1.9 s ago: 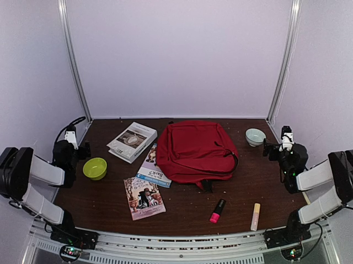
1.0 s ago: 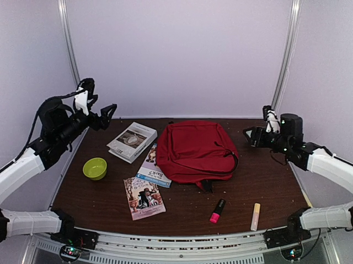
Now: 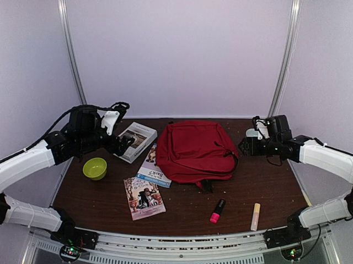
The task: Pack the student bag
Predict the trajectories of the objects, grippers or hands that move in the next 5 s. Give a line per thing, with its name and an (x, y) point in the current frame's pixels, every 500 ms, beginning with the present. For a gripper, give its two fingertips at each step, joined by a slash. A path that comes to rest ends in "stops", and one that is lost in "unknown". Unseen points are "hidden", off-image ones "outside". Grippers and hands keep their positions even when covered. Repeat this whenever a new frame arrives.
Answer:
red backpack: (196, 152) (196, 152) (195, 152) (207, 146) (237, 133) (207, 156) (203, 156) (200, 155) (199, 157) (188, 140) (180, 130)
left gripper: (134, 140)/(128, 137) (134, 139)/(128, 136) (133, 143)/(127, 140) (134, 141)/(128, 138) (129, 127)/(121, 123) (141, 127)/(130, 109) (159, 132)/(156, 107) (174, 132)/(175, 104) (184, 130)/(184, 109) (175, 115)/(175, 106) (169, 105)/(169, 103)
right gripper: (238, 146)/(243, 140) (237, 149)/(242, 143) (225, 158)/(226, 154) (232, 130)/(232, 127) (234, 101)/(235, 99) (217, 119)/(218, 117) (211, 123)/(211, 121) (208, 126)/(208, 124) (207, 127)/(208, 125) (211, 101)/(213, 97) (196, 92)/(198, 87)

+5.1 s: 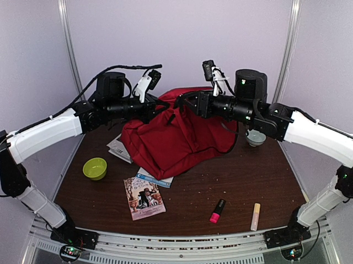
red backpack: (180, 131) (180, 134) (180, 134) (181, 132) (200, 138) (216, 144) (211, 150) (211, 154) (211, 159) (209, 159) (196, 147)
left gripper: (169, 106)/(169, 104) (169, 108)/(169, 106) (170, 108)/(170, 106) (169, 108)/(169, 106) (169, 112)/(166, 96) (171, 116)/(165, 89) (197, 114)/(190, 98) (199, 115)/(194, 105) (200, 115)/(199, 112) (191, 113)/(191, 111) (180, 101)/(180, 98)
right gripper: (181, 100)/(182, 96) (178, 102)/(178, 99) (186, 100)/(186, 98) (226, 105)/(227, 102) (220, 94)/(221, 91) (213, 84)/(213, 82) (208, 92)/(208, 90) (207, 96)/(207, 94) (205, 101)/(206, 98) (225, 108)/(226, 106) (243, 117)/(244, 115)

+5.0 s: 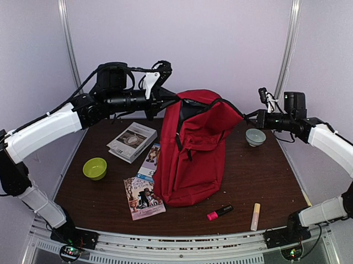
red backpack: (195, 146) (196, 143) (211, 136) (209, 132) (206, 135) (204, 137) (199, 138) (193, 138) (185, 132) (187, 130) (197, 129)
left gripper: (179, 100)/(179, 97) (178, 99)/(177, 96) (169, 122)/(169, 120) (172, 122)/(165, 104) (183, 98)/(172, 79) (191, 111)/(188, 102) (186, 102)/(185, 100) (181, 96)/(181, 94) (174, 86)/(173, 84) (171, 88)/(170, 86) (165, 107)/(163, 103)
right gripper: (244, 118)/(245, 116) (239, 121)/(240, 119) (235, 79)/(236, 77) (223, 78)/(224, 76) (219, 86)/(219, 84) (222, 91)/(222, 88) (229, 101)/(230, 99) (234, 114)/(235, 112) (231, 137)/(235, 132) (223, 119)/(225, 115) (228, 78)/(229, 76)

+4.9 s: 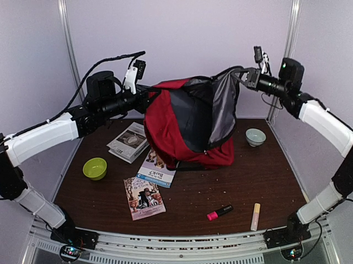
red backpack: (192, 122) (213, 149) (203, 166) (205, 175) (204, 175) (202, 176) (202, 174) (202, 172) (204, 168) (204, 164) (203, 165)
left gripper: (161, 92)/(160, 90) (179, 152)/(171, 140) (172, 127)/(168, 106) (191, 136)/(192, 116) (195, 135)/(194, 127) (195, 134)/(194, 131) (192, 134)/(192, 132) (189, 135)/(187, 131) (185, 137)/(179, 129) (175, 129)/(164, 119) (153, 134)/(145, 126)
right gripper: (232, 74)/(233, 71) (217, 92)/(217, 90) (206, 112)/(207, 110) (210, 121)/(210, 119) (224, 135)/(224, 130) (231, 153)/(236, 145) (230, 150)/(232, 145) (229, 144)/(230, 142) (228, 136)/(229, 134) (228, 129)/(228, 127) (227, 131)/(228, 129)

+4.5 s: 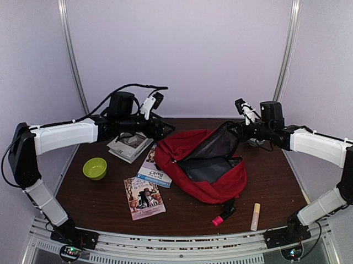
white book with coffee cup cover: (132, 142) (132, 142) (132, 142) (133, 142) (140, 141) (143, 133) (157, 129) (177, 112) (184, 118) (195, 118) (225, 107)
left gripper: (175, 129)/(164, 119) (153, 134)/(145, 126) (130, 138)/(126, 132) (122, 143)/(119, 140) (119, 144)/(118, 141) (122, 127)/(120, 125) (133, 121)/(132, 119) (141, 101)/(141, 99) (148, 102)/(148, 100) (157, 106)/(155, 102) (185, 130)/(174, 124)
right gripper: (228, 129)/(228, 127) (227, 131)/(228, 129) (227, 133)/(227, 131) (227, 134)/(227, 132) (227, 136)/(227, 133) (227, 139)/(228, 137) (232, 118)/(236, 115) (226, 108)/(231, 100) (219, 115)/(229, 106) (223, 118)/(231, 111) (247, 112)/(248, 110)

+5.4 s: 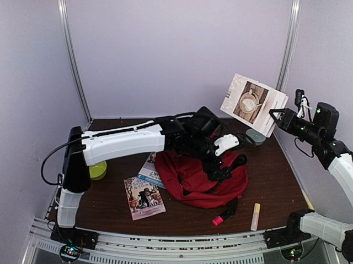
red backpack: (200, 169) (201, 169) (195, 156) (191, 151) (191, 152) (204, 142) (205, 150) (204, 161) (203, 167) stops
white book with coffee cup cover: (254, 105) (258, 108) (253, 111) (233, 141) (213, 153) (207, 130) (203, 138) (206, 153) hidden hidden hidden
left gripper: (230, 175)/(216, 177) (221, 165)/(217, 165) (198, 125)/(196, 123) (189, 107)/(188, 104) (191, 106)/(190, 104) (203, 111)/(201, 109) (199, 102)/(198, 100) (193, 125)/(200, 116) (165, 146)/(174, 141) (158, 161)/(162, 154) (153, 174)/(151, 166)
right gripper: (269, 112)/(271, 111) (273, 114)/(274, 113) (274, 119)/(276, 117) (257, 146)/(259, 144) (231, 154)/(233, 152) (214, 126)/(216, 127) (221, 131)/(223, 132) (239, 125)/(245, 122) (231, 131)/(239, 125) (213, 146)/(220, 141) (196, 162)/(202, 155)

